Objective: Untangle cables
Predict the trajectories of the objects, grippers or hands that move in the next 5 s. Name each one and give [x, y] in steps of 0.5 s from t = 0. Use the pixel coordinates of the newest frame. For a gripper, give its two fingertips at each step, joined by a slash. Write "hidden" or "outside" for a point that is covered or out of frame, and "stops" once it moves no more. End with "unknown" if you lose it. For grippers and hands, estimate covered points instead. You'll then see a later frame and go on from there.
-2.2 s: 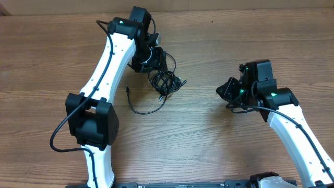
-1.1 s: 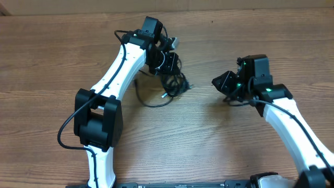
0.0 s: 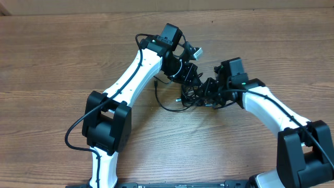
short black cable: [180, 95] [176, 84] [161, 72] [140, 77] [127, 88] [135, 93] [144, 96] [146, 98] stops
long coiled black cable: [192, 95] [191, 88] [189, 86] [188, 88] [188, 89] [188, 91] [190, 94] stops
robot's left gripper: [201, 83]/[201, 83] [177, 61]/[178, 61] [123, 46]/[123, 46] [98, 49]/[98, 49] [84, 54]/[84, 54] [95, 67]/[95, 67] [121, 76]/[122, 75] [127, 76]/[141, 71] [152, 72]/[164, 71] [173, 87]/[182, 87] [173, 91]/[184, 91]
robot's right gripper: [197, 95]/[199, 96] [205, 99]/[205, 99] [209, 101]/[209, 101] [219, 101]/[219, 101] [224, 101]/[224, 101] [227, 101]/[227, 101] [221, 96]/[221, 96] [206, 93]/[221, 97] [196, 80]/[219, 86] stops

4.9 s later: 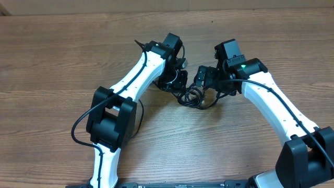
robot's left gripper: [178, 92]/[185, 92] [162, 88]/[185, 87] [160, 88]/[182, 87] [159, 88]/[182, 87] [146, 65]/[170, 64] [142, 63]/[167, 62] [135, 59]/[162, 58] [134, 58]/[162, 57] [146, 67]/[166, 68] [170, 77]/[174, 77] [175, 86]/[179, 86]

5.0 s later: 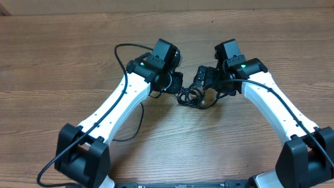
short black cable: [146, 99] [147, 100] [143, 99] [141, 99] [140, 97] [139, 94] [138, 91] stops
long coiled black cable: [189, 95] [190, 96] [181, 87] [177, 87] [175, 88] [175, 88] [175, 89] stops
robot's left gripper: [175, 86]/[179, 86] [185, 96]/[185, 96] [173, 87]/[173, 87] [170, 79]/[170, 79] [166, 88]/[176, 87] [171, 76]/[171, 76] [148, 50]/[161, 47] [145, 59]/[145, 59] [137, 67]/[137, 67] [130, 84]/[139, 83] [147, 91]/[147, 91]
robot's right gripper: [196, 81]/[220, 87] [196, 81]/[220, 87] [197, 81]/[215, 85] [193, 82]/[207, 89] [191, 82]/[198, 86] [195, 90]/[195, 90] [192, 84]/[200, 89] [198, 84]/[206, 88] [206, 88]/[210, 90] [205, 85]/[228, 93] [205, 83]/[227, 90]

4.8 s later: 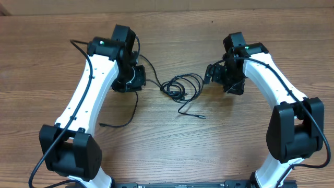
short black cable: [136, 89] [136, 89] [136, 89] [136, 89] [136, 89] [136, 89] [136, 89] [139, 88] [146, 85] [151, 82] [155, 80]
robot's left gripper: [140, 90]/[141, 90] [156, 88]/[157, 88] [156, 86]/[161, 85] [158, 91]/[163, 89] [162, 91]/[167, 88] [163, 94]/[168, 92] [163, 92]/[168, 89] [162, 92]/[167, 89] [165, 92]/[165, 92] [163, 83]/[163, 83] [166, 80]/[166, 80]
robot's right gripper: [205, 83]/[228, 91] [204, 83]/[226, 91] [198, 77]/[212, 83] [189, 79]/[199, 84] [190, 83]/[201, 88] [191, 83]/[202, 88] [190, 83]/[201, 88] [190, 82]/[201, 88] [190, 83]/[201, 88] [186, 85]/[194, 89] [185, 82]/[192, 86]

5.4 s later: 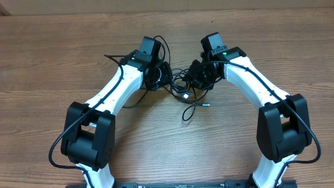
short black cable: [158, 77] [163, 75] [169, 73] [164, 75] [157, 78] [156, 78] [156, 78] [156, 78] [156, 78] [156, 78] [152, 80]
long coiled black cable: [182, 90] [184, 91] [185, 91] [182, 92] [178, 94] [176, 96] stops
robot's left gripper: [170, 81]/[171, 81] [171, 78]/[172, 78] [182, 64]/[183, 64] [176, 60]/[176, 60] [156, 83]/[156, 83] [140, 89]/[155, 82] [113, 72]/[134, 59] [98, 76]/[118, 61] stops
robot's right gripper: [185, 81]/[191, 85] [187, 87]/[187, 87] [189, 89]/[189, 89] [191, 90]/[191, 90] [187, 88]/[187, 88] [181, 79]/[188, 80] [175, 68]/[180, 69] [164, 76]/[170, 76] [171, 69]/[179, 70] [174, 70]/[183, 72] [178, 72]/[178, 72]

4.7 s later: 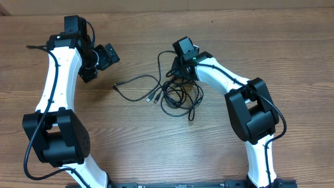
short black cable: [156, 78] [150, 81] [167, 52] [171, 52] [174, 44] [178, 39] [181, 35] [198, 40] [233, 60] [260, 68] [281, 81]
long coiled black cable: [175, 96] [176, 97] [172, 92] [169, 89] [171, 88] [178, 90] [177, 86] [173, 86] [170, 86] stops
robot's left gripper: [98, 76]/[118, 61] [97, 76]/[117, 61] [97, 76]/[117, 61] [97, 72]/[117, 57] [132, 65]/[150, 63] [161, 68]/[171, 72] [164, 78]/[170, 78] [140, 86]/[153, 85] [143, 74]/[157, 71] [134, 62]/[154, 57] [134, 63]/[154, 58]
robot's right gripper: [177, 69]/[185, 72] [173, 69]/[173, 69] [168, 42]/[168, 42] [166, 27]/[166, 27] [170, 15]/[170, 15] [172, 11]/[172, 11] [176, 6]/[176, 6] outside [259, 4]/[259, 4] [296, 26]/[296, 26] [322, 56]/[322, 56]

